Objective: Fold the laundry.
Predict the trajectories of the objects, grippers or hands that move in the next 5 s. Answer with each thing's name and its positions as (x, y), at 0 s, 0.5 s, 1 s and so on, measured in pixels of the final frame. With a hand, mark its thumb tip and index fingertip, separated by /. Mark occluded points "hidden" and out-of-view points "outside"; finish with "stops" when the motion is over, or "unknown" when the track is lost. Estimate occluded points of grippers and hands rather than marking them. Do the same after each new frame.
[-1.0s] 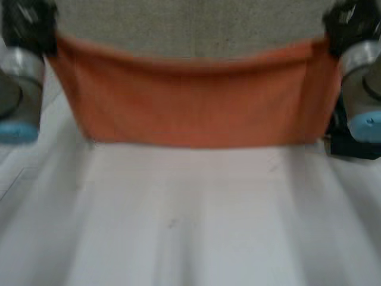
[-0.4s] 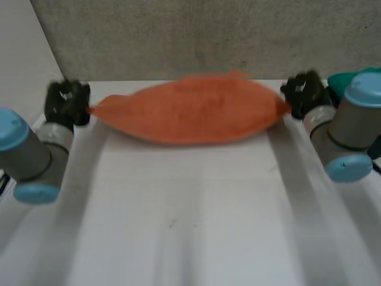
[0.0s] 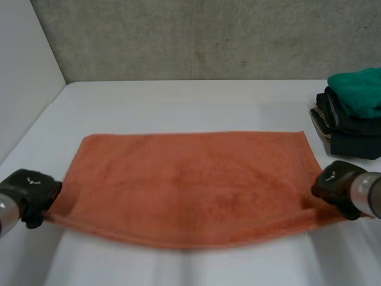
orange towel: (194, 186) (196, 163) (197, 161) (197, 161) (197, 161) (197, 161) (198, 160) (198, 160) (220, 164) (219, 160) (207, 164)
left robot hand: (36, 223)/(54, 200) (82, 147)/(90, 130) (95, 135)/(104, 88) (102, 125)/(110, 79) (109, 116)/(117, 70) (111, 113)/(119, 67) (112, 111)/(120, 65) (124, 141)/(133, 89) (125, 143)/(135, 90) (101, 126)/(108, 66) (114, 128)/(124, 68)
right robot hand: (348, 215)/(316, 194) (310, 138)/(301, 124) (304, 106)/(292, 55) (300, 107)/(290, 58) (297, 109)/(288, 61) (299, 112)/(290, 64) (302, 116)/(293, 68) (322, 182)/(304, 143) (358, 171)/(336, 149) (231, 131)/(202, 105) (222, 143)/(198, 117)

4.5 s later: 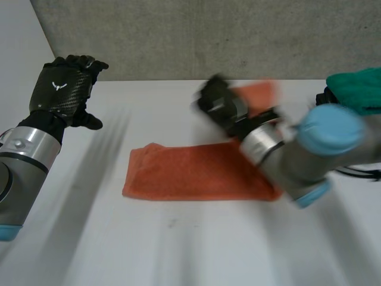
orange towel: (219, 160) (207, 164) (196, 168) (185, 173) (177, 176) (175, 177) (173, 177) (169, 172) (166, 167) (200, 118) (271, 25)
left robot hand: (101, 126)/(108, 66) (114, 128)/(124, 68) (128, 130)/(140, 70) (148, 160)/(157, 102) (162, 185)/(169, 131) (163, 167)/(177, 113) (200, 150)/(229, 91) (197, 151)/(227, 94) (194, 152)/(225, 97) (186, 133)/(215, 73) (171, 93)/(197, 24)
right robot hand: (231, 131)/(202, 105) (222, 143)/(198, 117) (213, 155)/(193, 128) (207, 175)/(188, 138) (206, 188)/(187, 142) (217, 182)/(190, 134) (201, 207)/(171, 161) (199, 199)/(172, 161) (197, 192)/(174, 161) (230, 136)/(214, 110) (299, 33)/(292, 9)

